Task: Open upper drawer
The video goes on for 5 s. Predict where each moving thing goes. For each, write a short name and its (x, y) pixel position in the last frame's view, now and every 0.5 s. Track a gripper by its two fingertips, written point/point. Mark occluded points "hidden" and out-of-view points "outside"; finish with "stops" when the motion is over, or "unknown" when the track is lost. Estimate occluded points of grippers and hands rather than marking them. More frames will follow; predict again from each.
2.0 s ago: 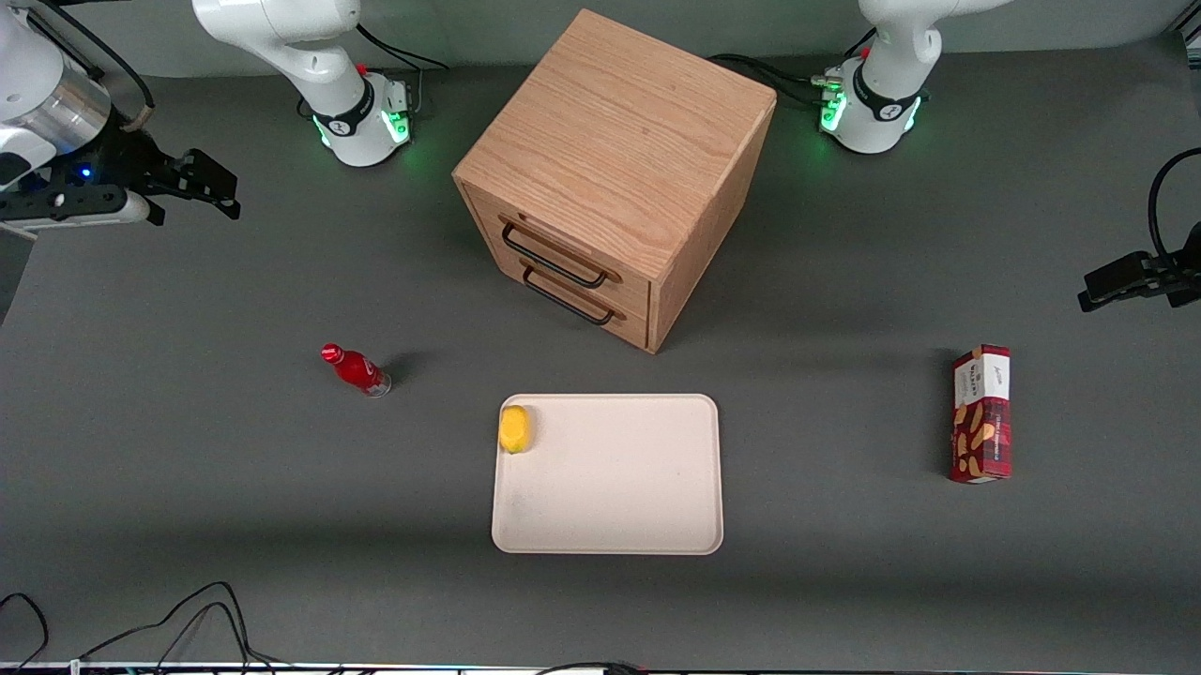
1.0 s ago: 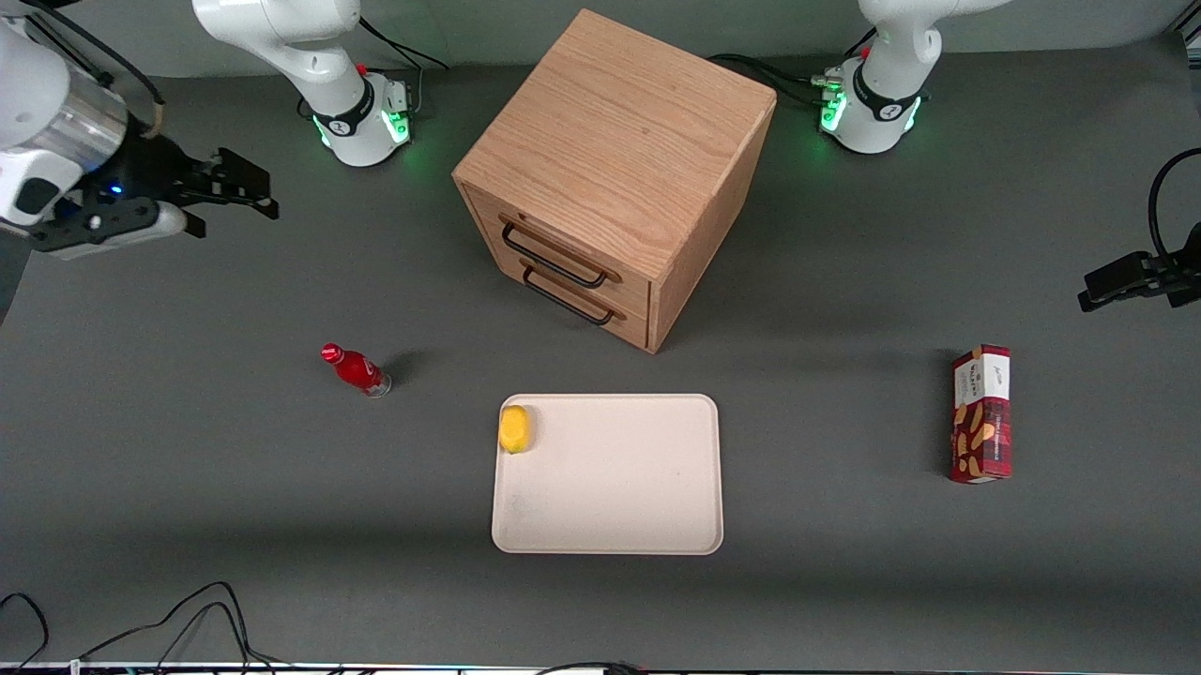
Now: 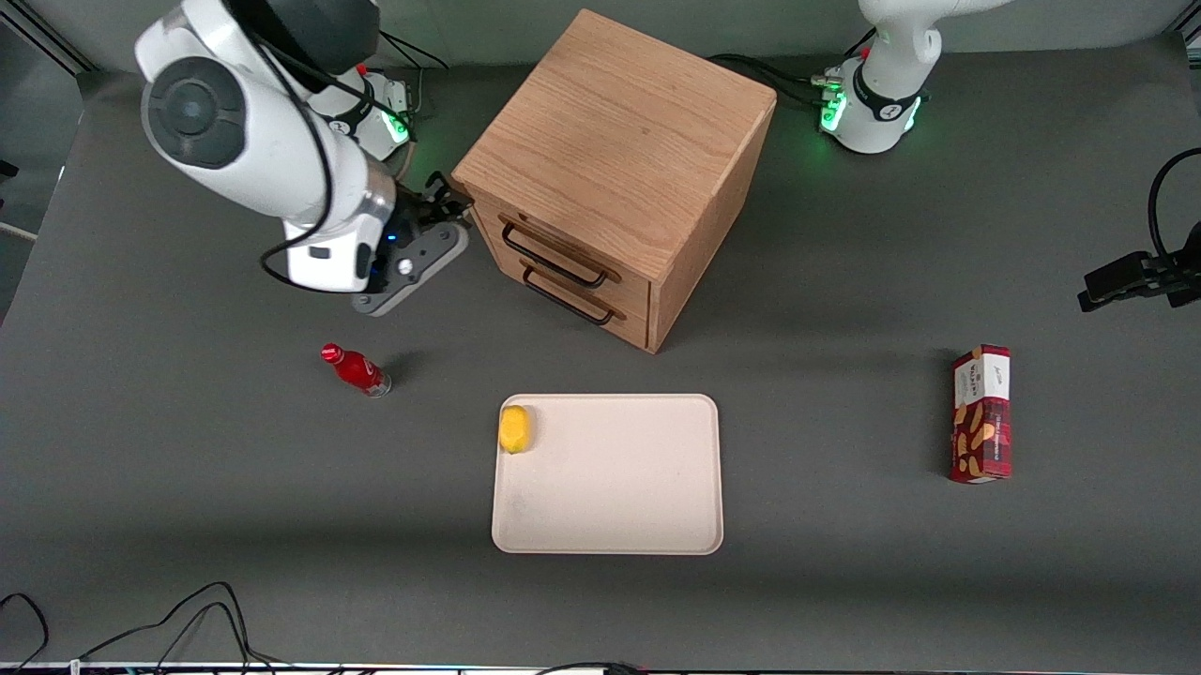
wooden upper drawer with black handle: (599, 182) (599, 182) (599, 182) (599, 182) (599, 182) (599, 182) (599, 182) (599, 182) (597, 184) (583, 207) (575, 219)
gripper: (411, 268)/(465, 223) (492, 299)/(529, 244) (516, 324)/(546, 267) (526, 320)/(554, 266) (526, 312)/(553, 259) (525, 309)/(552, 257) (529, 314)/(556, 262) (531, 320)/(559, 268) (530, 324)/(556, 271) (513, 347)/(540, 294) (499, 360)/(526, 306)

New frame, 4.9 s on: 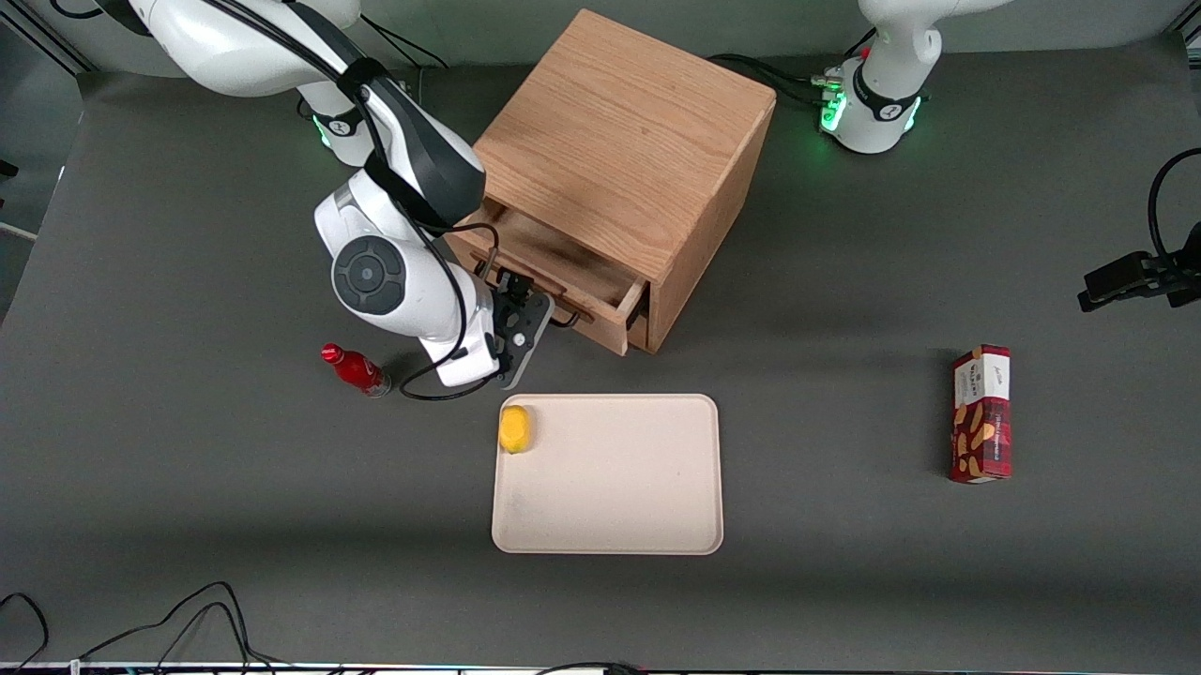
wooden upper drawer with black handle: (576, 217) (567, 233) (559, 246) (551, 260) (542, 275) (533, 289) (523, 304) (518, 312) (514, 317) stops
gripper: (502, 358)/(528, 305) (485, 373)/(513, 320) (475, 387)/(504, 334) (467, 401)/(495, 347) (449, 421)/(477, 367) (435, 433)/(463, 379) (421, 445)/(451, 389) (422, 458)/(452, 402) (418, 465)/(449, 409) (408, 464)/(439, 408) (384, 441)/(417, 383)

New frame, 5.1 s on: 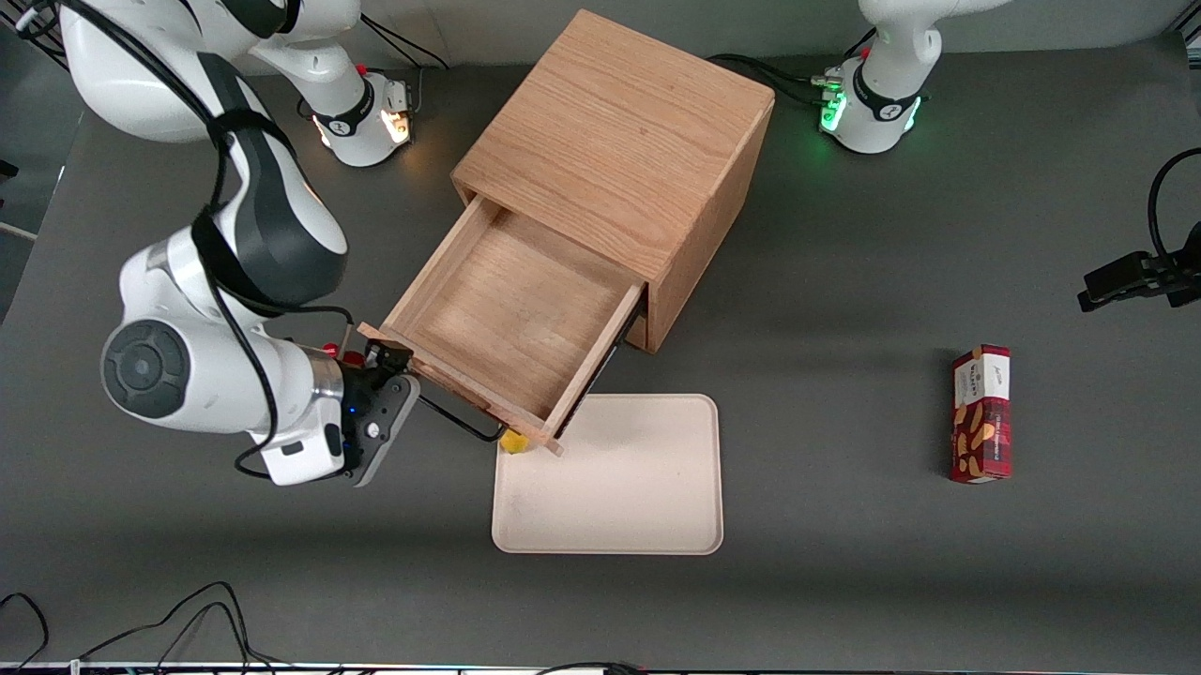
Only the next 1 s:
gripper: (379, 436)/(412, 377) (301, 379)/(348, 320) (181, 295)/(245, 248)

